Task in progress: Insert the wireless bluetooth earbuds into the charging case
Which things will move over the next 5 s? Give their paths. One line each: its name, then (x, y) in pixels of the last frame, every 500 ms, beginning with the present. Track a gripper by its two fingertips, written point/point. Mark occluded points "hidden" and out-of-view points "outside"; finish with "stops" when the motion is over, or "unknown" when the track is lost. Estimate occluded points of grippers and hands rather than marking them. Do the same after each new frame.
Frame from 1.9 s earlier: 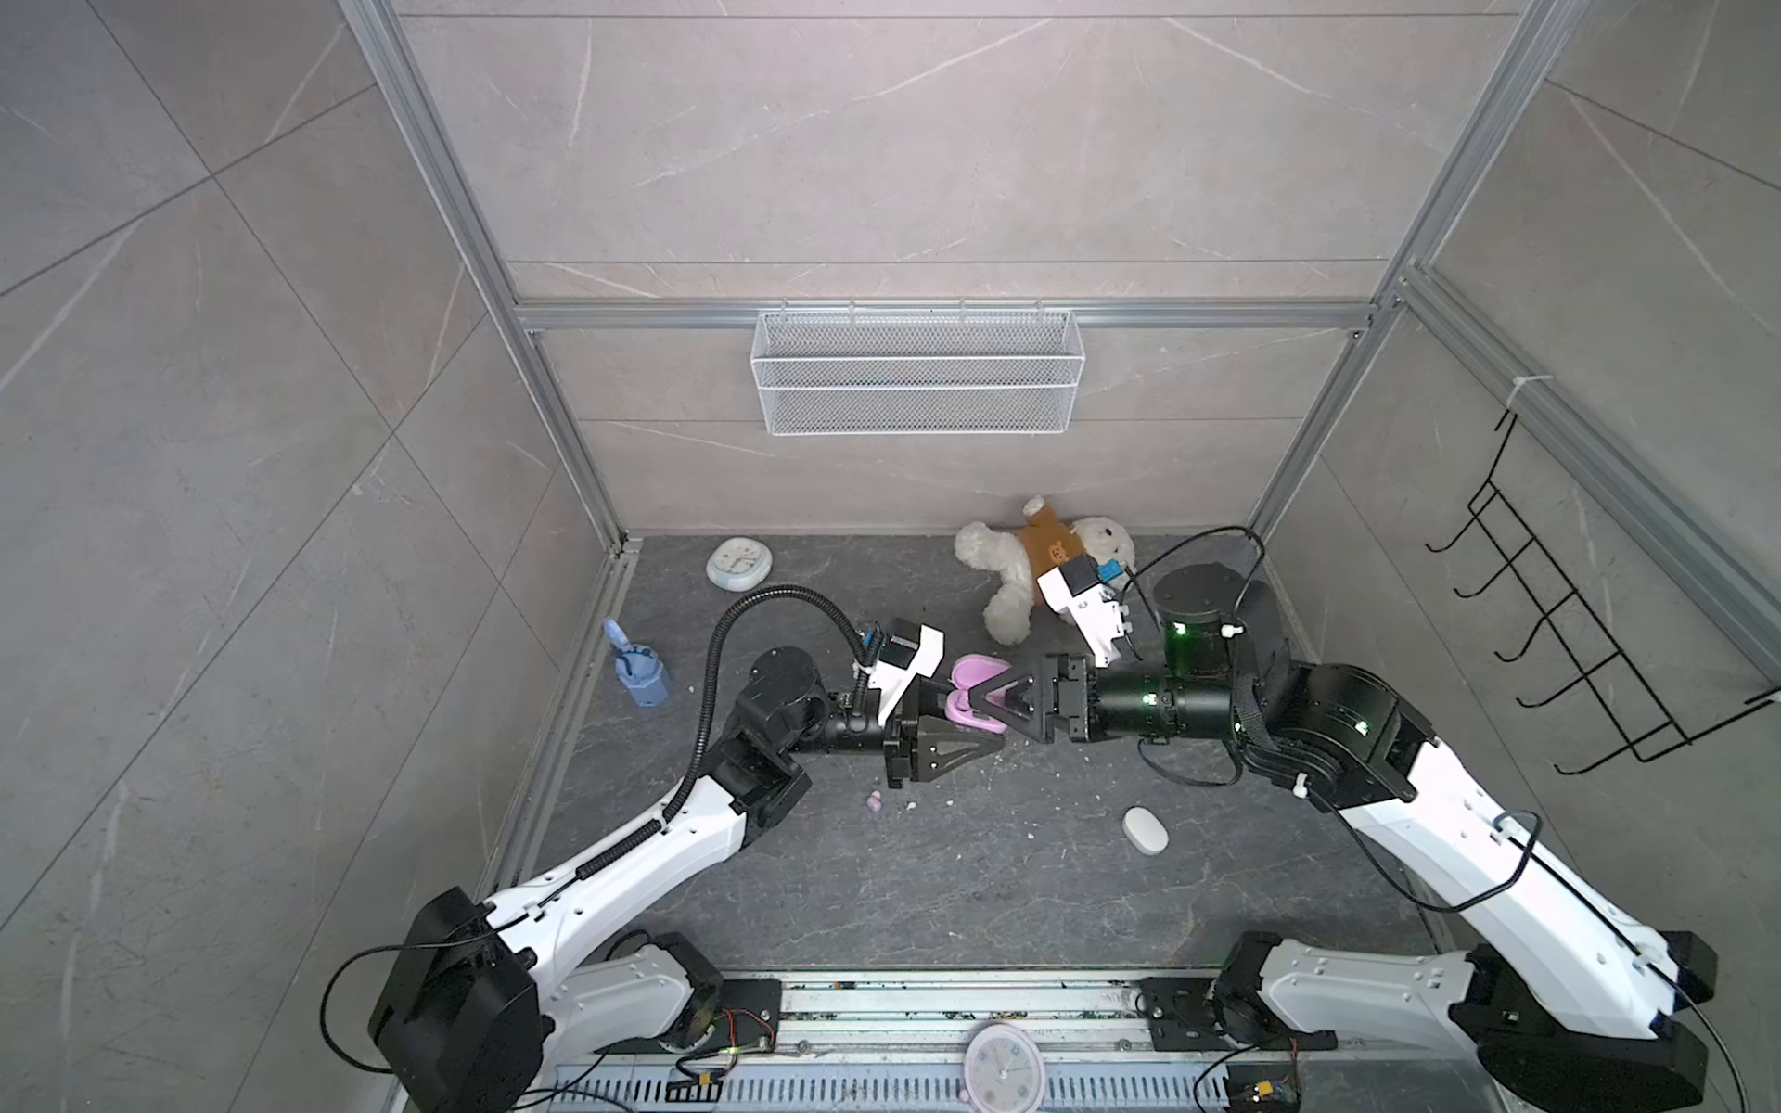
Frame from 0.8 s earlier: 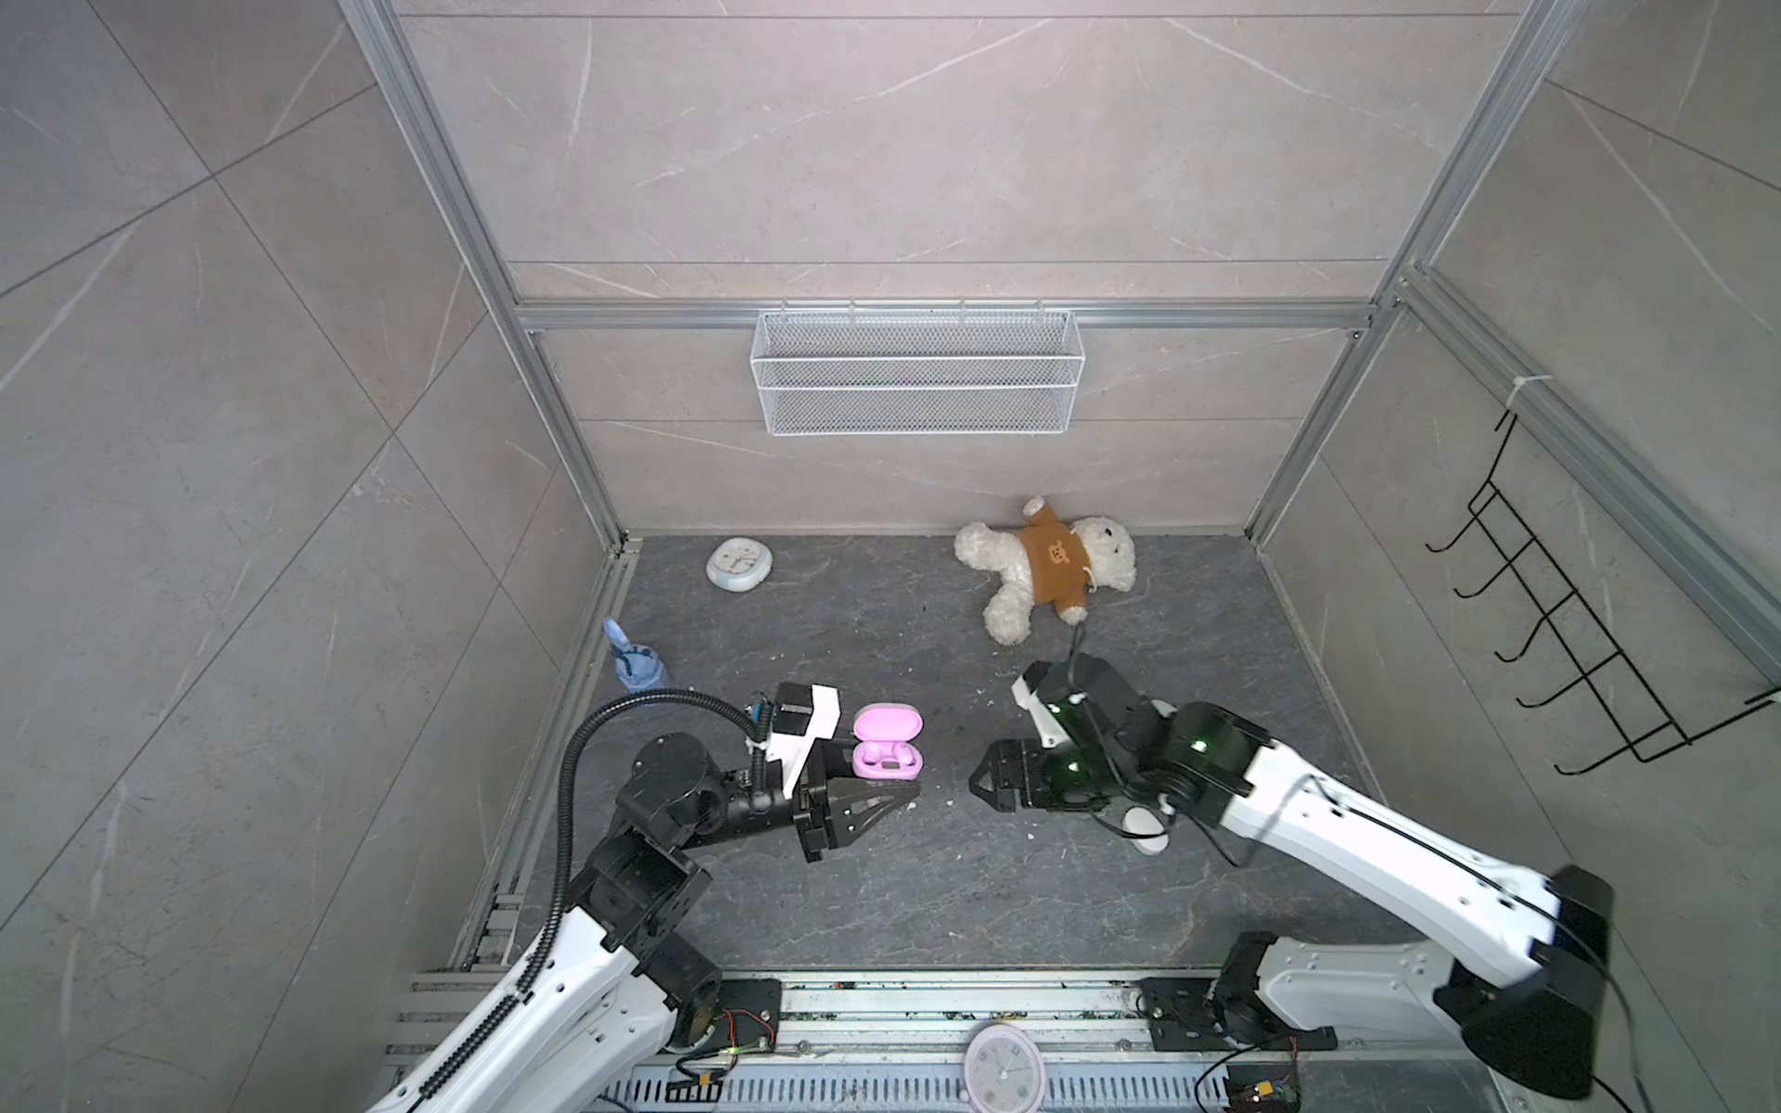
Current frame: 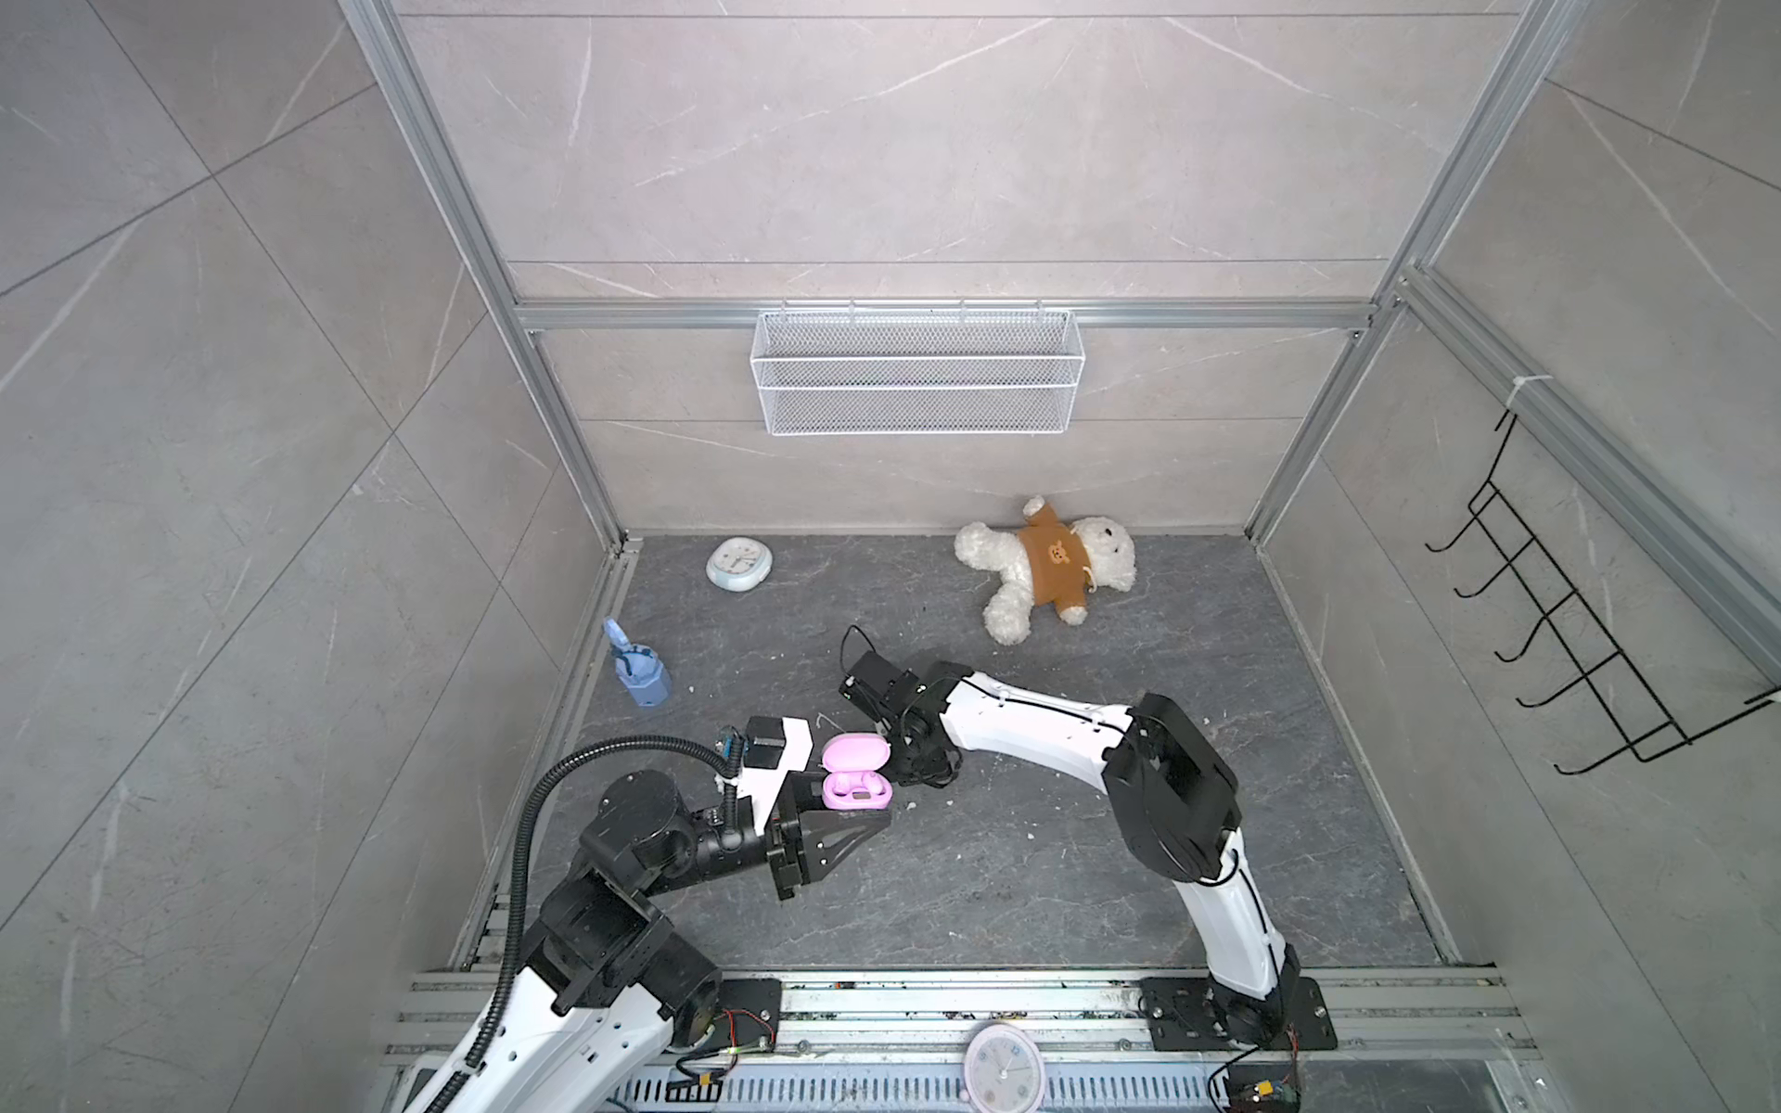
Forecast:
robot's right gripper: (856, 785)/(913, 774) (880, 806)/(938, 787) (925, 797)/(985, 778) (901, 785)/(956, 782) (874, 781)/(923, 786) (866, 782)/(913, 788) (854, 783)/(901, 787) (852, 783)/(900, 785) (867, 796)/(899, 792) stops

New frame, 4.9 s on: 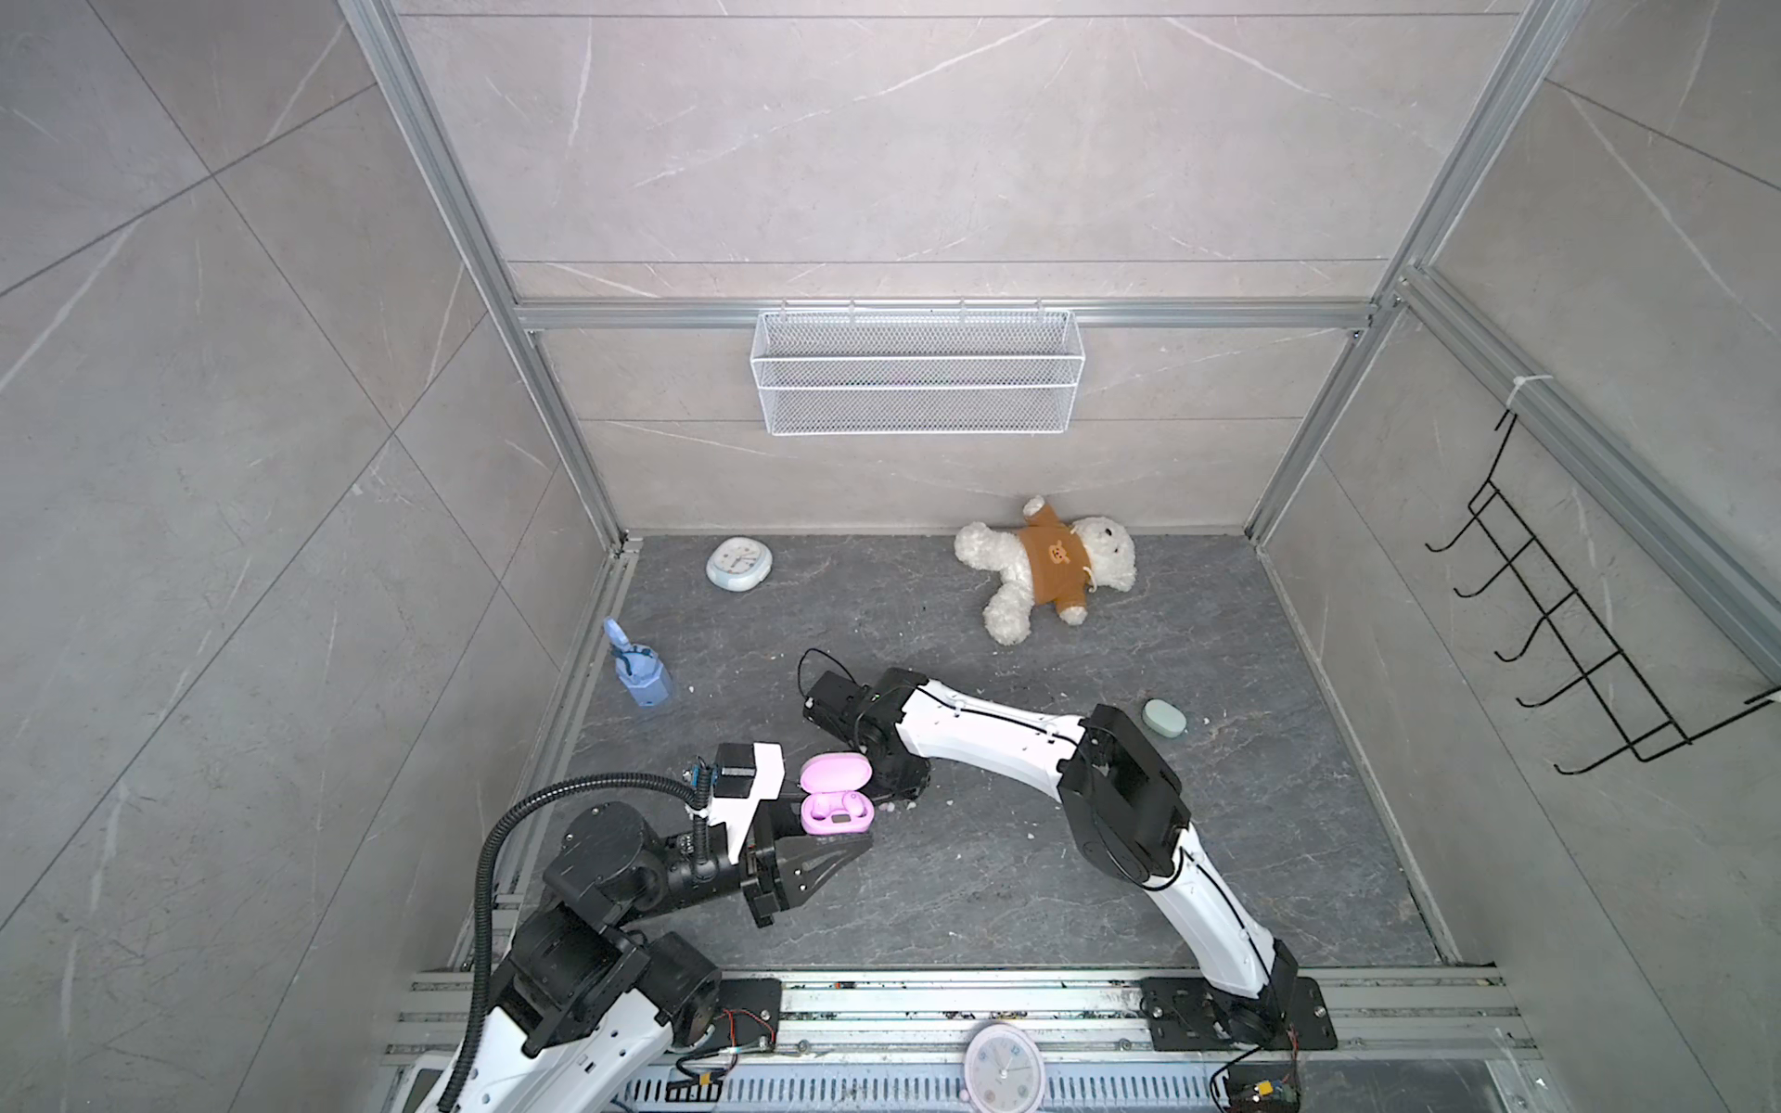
pink charging case: (835, 793) (838, 790) (846, 785) (890, 748) (934, 711) (961, 699) stops
pink earbud: (888, 804) (888, 804) (890, 807) (940, 753) (989, 699) (974, 682) hidden hidden hidden hidden hidden
robot's left gripper: (863, 799)/(872, 835) (864, 798)/(873, 834) (870, 794)/(879, 828) (896, 763)/(906, 794) (949, 726)/(958, 754) (983, 706)/(989, 738) stops
robot's right gripper: (874, 798)/(891, 794) (876, 801)/(891, 797) (883, 802)/(893, 799) (956, 755)/(968, 755) (1001, 675)/(1012, 678) (958, 667)/(966, 671) (940, 683)/(948, 686) (936, 689)/(946, 693) (928, 690)/(945, 697) (931, 692)/(956, 701) (953, 683)/(983, 690)

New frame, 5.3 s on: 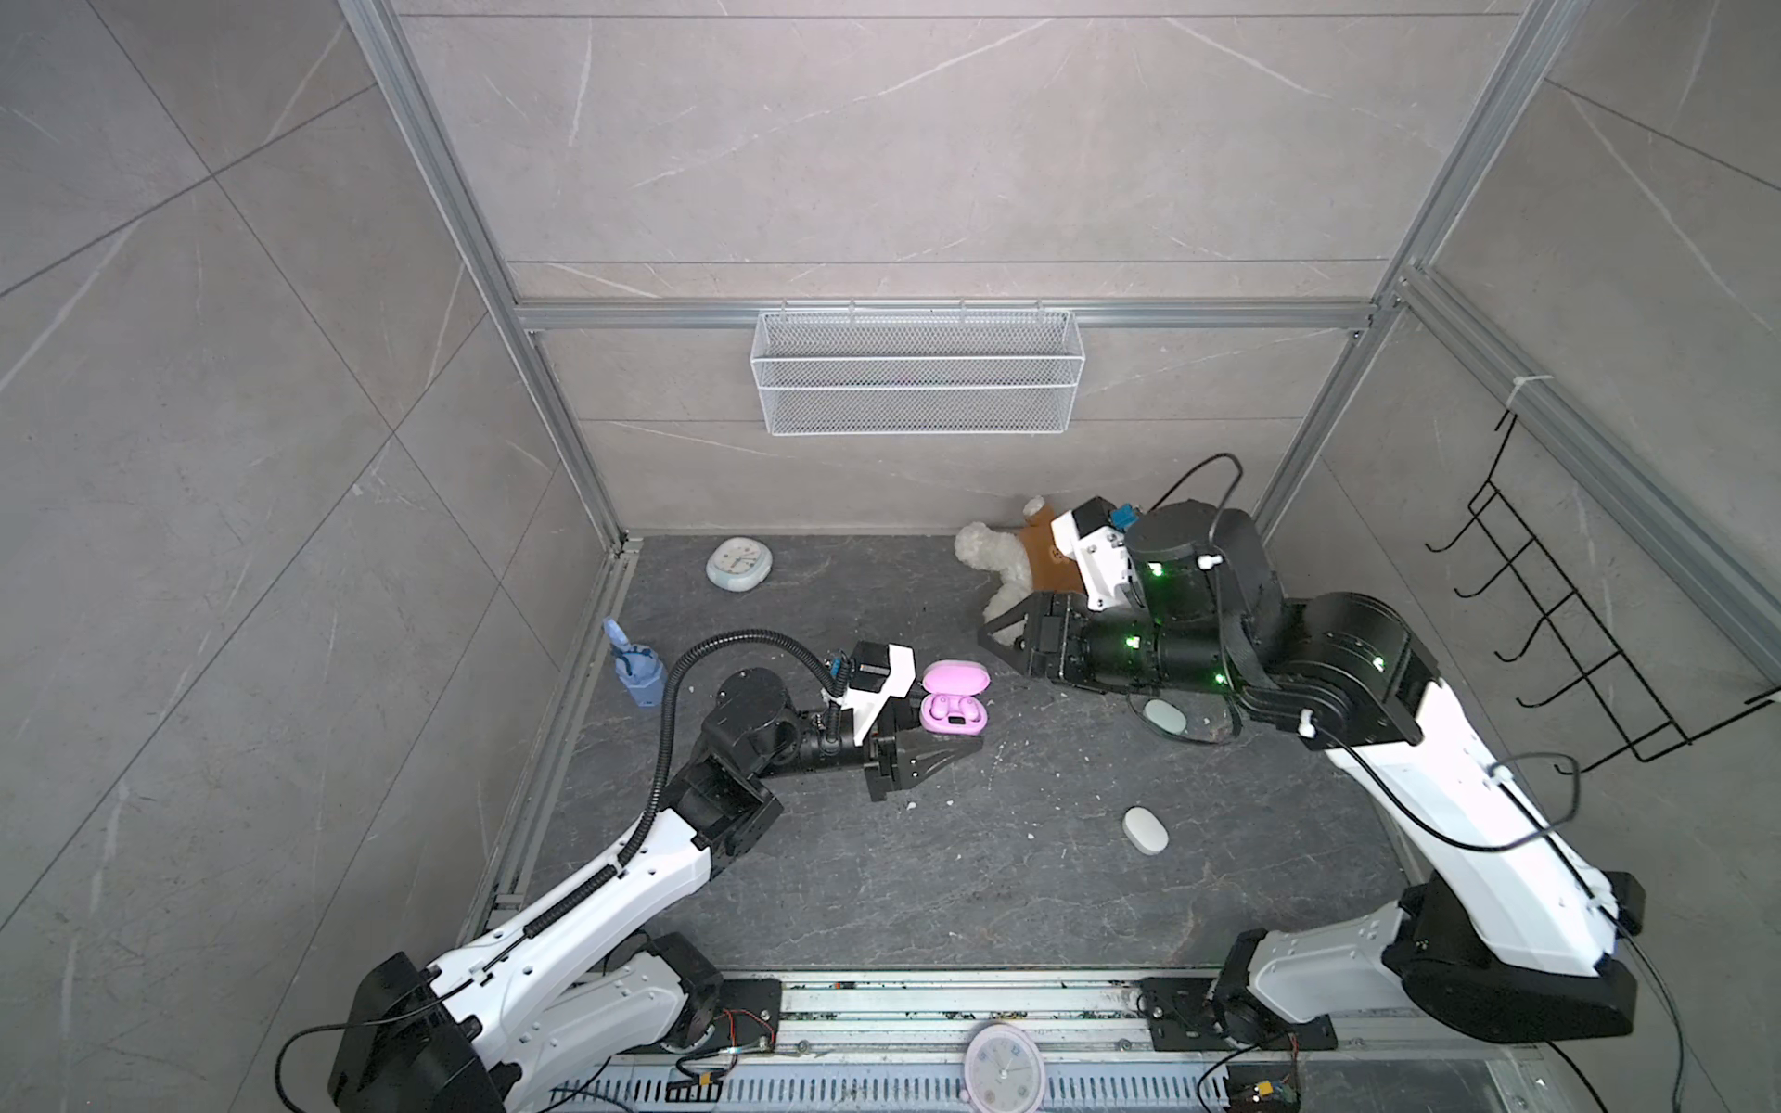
pink charging case: (954, 698) (956, 710) (958, 721) (960, 732) (972, 735) (988, 744) (1016, 778) (1043, 812) stops
robot's left gripper: (973, 705)/(980, 740) (974, 705)/(980, 741) (974, 715)/(980, 750) (974, 727)/(981, 761) (974, 730)/(981, 764) (960, 713)/(982, 781) (891, 728)/(940, 784) (865, 729)/(922, 778) (830, 718)/(893, 756) (749, 711)/(820, 728) (704, 712)/(775, 718)
robot's right gripper: (979, 637)/(1014, 646) (938, 679)/(971, 680) (944, 703)/(1006, 708) (926, 719)/(986, 728) (931, 728)/(976, 735) (986, 726)/(1029, 738) (1021, 788)/(1065, 798) (1021, 807)/(1063, 812) (1014, 805)/(1080, 814) (1062, 723)/(1134, 730) (1149, 687)/(1224, 701)

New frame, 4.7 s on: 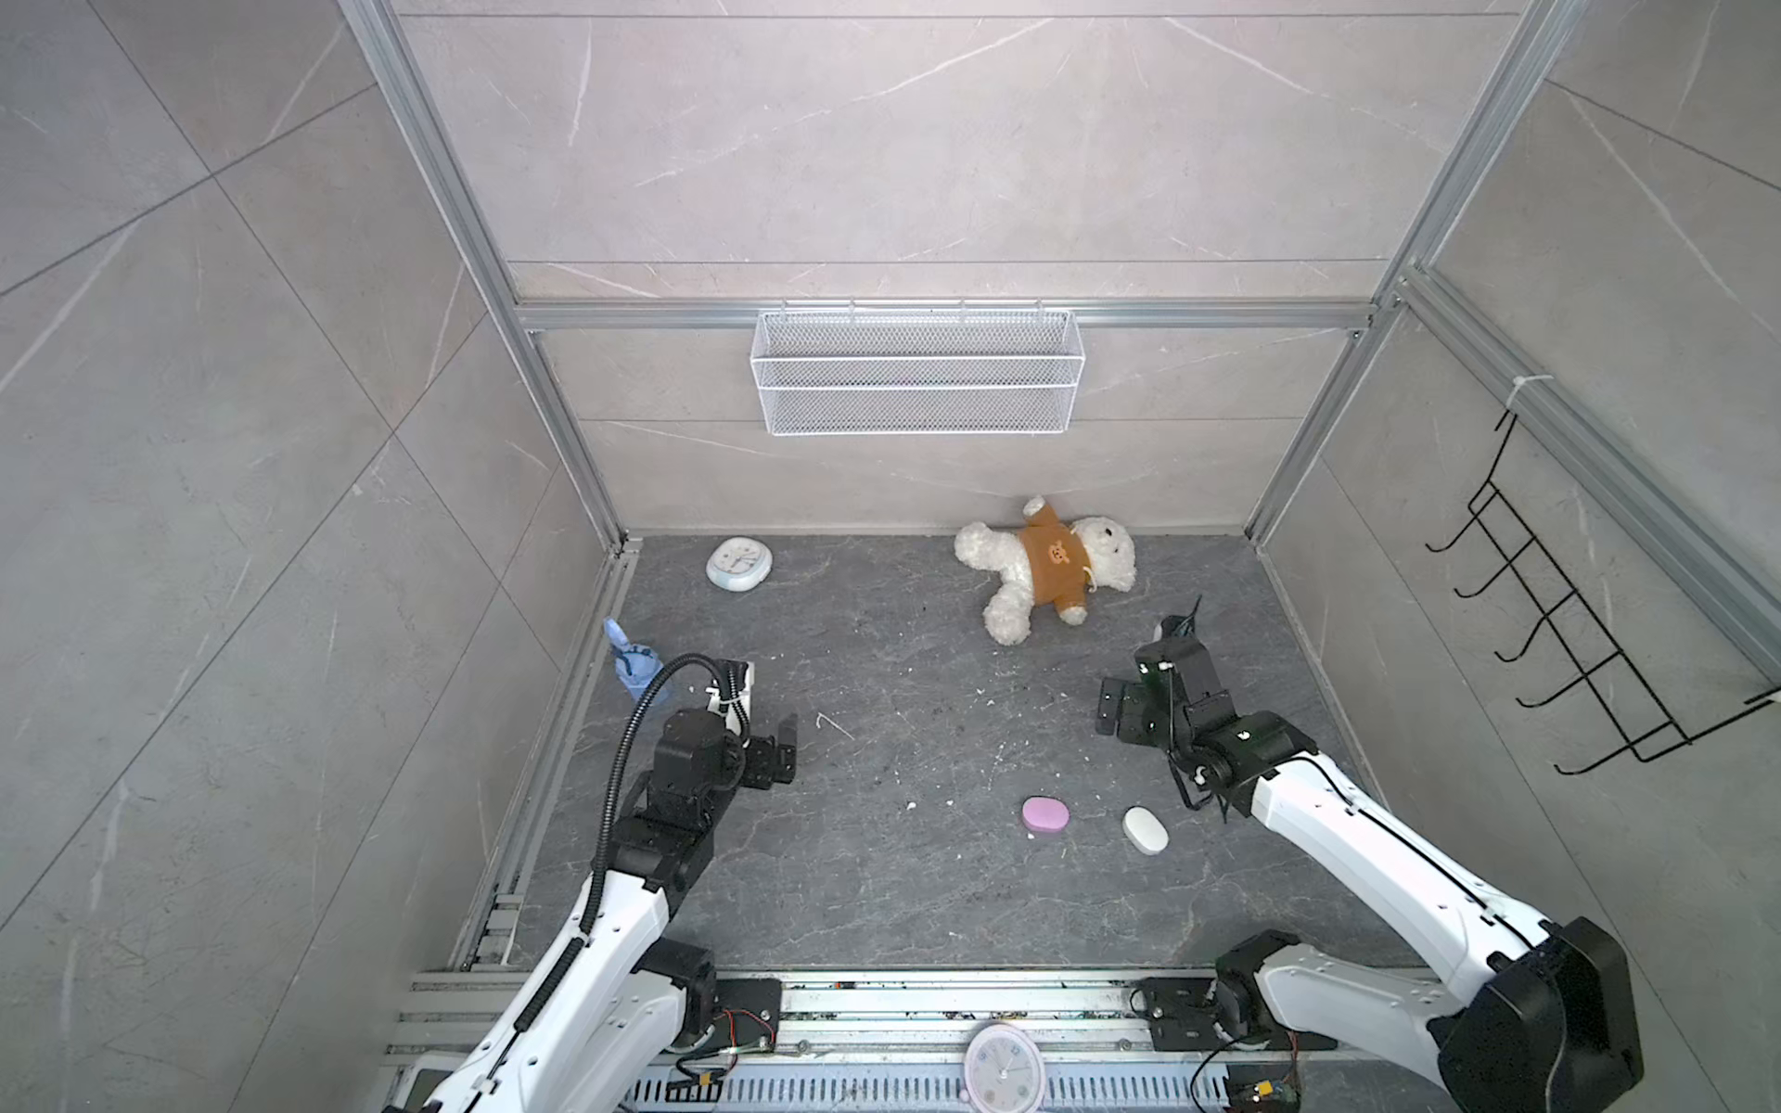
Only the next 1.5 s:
robot's left gripper: (721, 708)/(794, 718) (702, 706)/(772, 712) (675, 698)/(743, 696) (675, 695)/(740, 692)
robot's right gripper: (1106, 695)/(1181, 705) (1152, 698)/(1226, 710) (1155, 677)/(1228, 691) (1146, 675)/(1216, 687)

